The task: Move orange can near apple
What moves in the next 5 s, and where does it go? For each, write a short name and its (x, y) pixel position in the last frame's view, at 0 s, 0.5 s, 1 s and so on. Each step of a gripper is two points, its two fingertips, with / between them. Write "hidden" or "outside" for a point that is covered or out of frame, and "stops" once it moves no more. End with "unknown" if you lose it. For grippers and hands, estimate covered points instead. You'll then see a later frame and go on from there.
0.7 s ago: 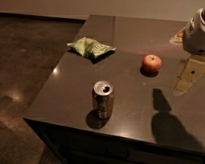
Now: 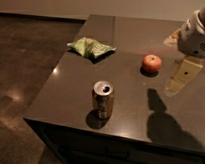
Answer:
orange soda can: (103, 100) (103, 100) (103, 100) (104, 98) (108, 91) (112, 85) (122, 75) (133, 67) (142, 68) (150, 70) (155, 70)
robot gripper: (168, 94)/(165, 43) (145, 100)/(144, 49) (123, 106)/(123, 55) (108, 107)/(109, 60) (109, 98)/(110, 63) (109, 90)/(110, 66) (118, 79)/(120, 61) (129, 70)/(133, 54) (138, 70)/(142, 56) (145, 72)/(149, 59) (149, 73)/(154, 59)

